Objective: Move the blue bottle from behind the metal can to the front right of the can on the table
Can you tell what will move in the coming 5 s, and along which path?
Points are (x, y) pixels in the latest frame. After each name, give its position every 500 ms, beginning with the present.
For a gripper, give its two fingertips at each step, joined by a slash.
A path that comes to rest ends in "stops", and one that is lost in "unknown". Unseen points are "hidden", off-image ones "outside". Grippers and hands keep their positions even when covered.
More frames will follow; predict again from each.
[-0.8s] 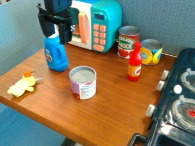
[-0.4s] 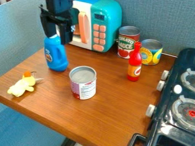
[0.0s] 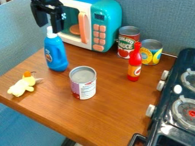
blue bottle with white cap: (56, 51) (56, 51) (56, 51) (56, 51) (57, 51) (58, 51) (59, 50) (63, 55) (82, 76) (101, 97) (104, 101)
black robot gripper: (43, 25)/(58, 32) (39, 23)/(55, 28) (39, 26)/(54, 31) (42, 28)/(54, 32) (45, 30)/(53, 33) (44, 28)/(52, 31) (42, 24)/(50, 26) (44, 25)/(53, 28) (66, 47)/(75, 52) (87, 70)/(97, 76) (91, 76)/(103, 84)

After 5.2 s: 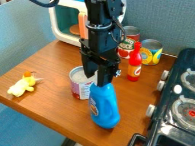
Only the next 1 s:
black robot gripper: (91, 76)/(104, 85) (78, 61)/(97, 72) (49, 36)/(67, 44)

